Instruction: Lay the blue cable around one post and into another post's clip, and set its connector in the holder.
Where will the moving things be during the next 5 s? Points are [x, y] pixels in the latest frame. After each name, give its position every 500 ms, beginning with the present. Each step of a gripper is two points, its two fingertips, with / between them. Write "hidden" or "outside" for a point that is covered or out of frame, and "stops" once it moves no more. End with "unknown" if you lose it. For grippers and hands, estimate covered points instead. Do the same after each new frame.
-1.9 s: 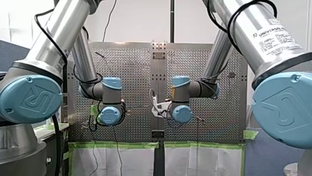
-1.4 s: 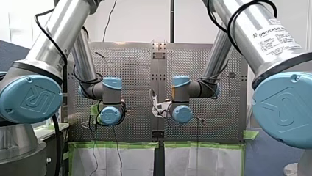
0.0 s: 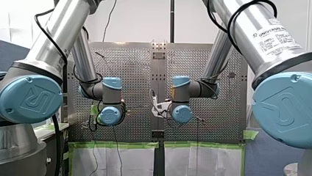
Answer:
blue cable: [129, 110] [128, 111] [128, 113] [127, 115] [125, 113] [122, 112] [119, 107] [116, 100] [111, 94] [105, 89] [98, 85]
left gripper: [126, 108]/[125, 106] [125, 110]/[124, 108] [125, 112]/[124, 110] [124, 114]/[123, 112] [123, 113]/[122, 110] [121, 112]/[121, 109] [121, 101]/[121, 98] [122, 83]/[121, 80] [119, 68]/[118, 66] [111, 59]/[110, 56] [103, 49]/[102, 46]
right gripper: [176, 106]/[176, 104] [175, 109]/[175, 107] [173, 112]/[173, 110] [172, 115]/[172, 112] [170, 109]/[170, 107] [169, 103]/[169, 101] [167, 91]/[167, 88] [165, 73]/[165, 71] [161, 62]/[161, 59] [156, 60]/[156, 57] [152, 57]/[152, 55]

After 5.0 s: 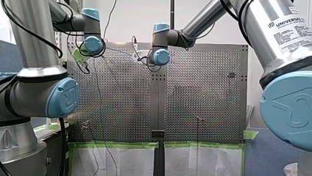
blue cable: [98, 85] [94, 81] [89, 79] [88, 79] [87, 78] [87, 79] [88, 77] [94, 67] [102, 60] [112, 63] [123, 71]
left gripper: [103, 49]/[102, 46] [98, 45]/[97, 43] [96, 42]/[95, 40] [92, 43]/[91, 41] [87, 48]/[86, 45] [88, 53]/[87, 50] [91, 57]/[90, 54] [93, 59]/[92, 56] stops
right gripper: [152, 57]/[152, 55] [147, 53]/[147, 50] [145, 48]/[145, 45] [144, 46]/[144, 44] [144, 49]/[144, 47] [148, 51]/[148, 48] [156, 57]/[156, 55] [163, 67]/[163, 64] [172, 85]/[172, 82] [181, 107]/[181, 105] [195, 122]/[195, 119]

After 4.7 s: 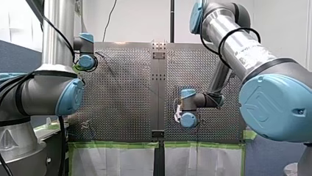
blue cable: [116, 67] [128, 74] [133, 75] [137, 90] [137, 99] [140, 92] [140, 97] [139, 106] [140, 107] [145, 93] [149, 90]
right gripper: [186, 116]/[186, 113] [200, 126]/[200, 123] [209, 123]/[209, 120] [221, 129]/[221, 126] [219, 131]/[219, 128] [225, 131]/[225, 128] [225, 129]/[225, 127] [222, 128]/[222, 125] [222, 128]/[222, 125] [229, 128]/[229, 125] [235, 128]/[235, 126]

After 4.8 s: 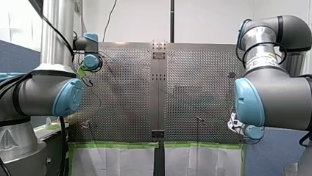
blue cable: [151, 85] [147, 98] [143, 111] [142, 114] [141, 115] stops
left gripper: [99, 60]/[98, 57] [99, 60]/[98, 57] [100, 60]/[99, 57] [98, 61]/[97, 57] [95, 57]/[94, 52] [92, 45]/[90, 40] [92, 38]/[90, 34] [91, 42]/[90, 39] [91, 47]/[89, 44] [90, 48]/[88, 46] [90, 50]/[88, 48]
right gripper: [236, 128]/[236, 125] [233, 128]/[233, 126] [229, 128]/[229, 126] [228, 128]/[228, 126] [227, 129]/[227, 126] [225, 129]/[225, 126] stops

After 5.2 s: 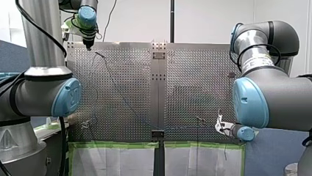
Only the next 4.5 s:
left gripper: [90, 50]/[88, 48] [95, 52]/[93, 50] [106, 64]/[105, 62] [117, 82]/[117, 79] [124, 97]/[124, 95] [140, 104]/[139, 101] [159, 106]/[159, 103] [175, 110]/[174, 105] [180, 119]/[178, 114] [178, 124]/[176, 118]

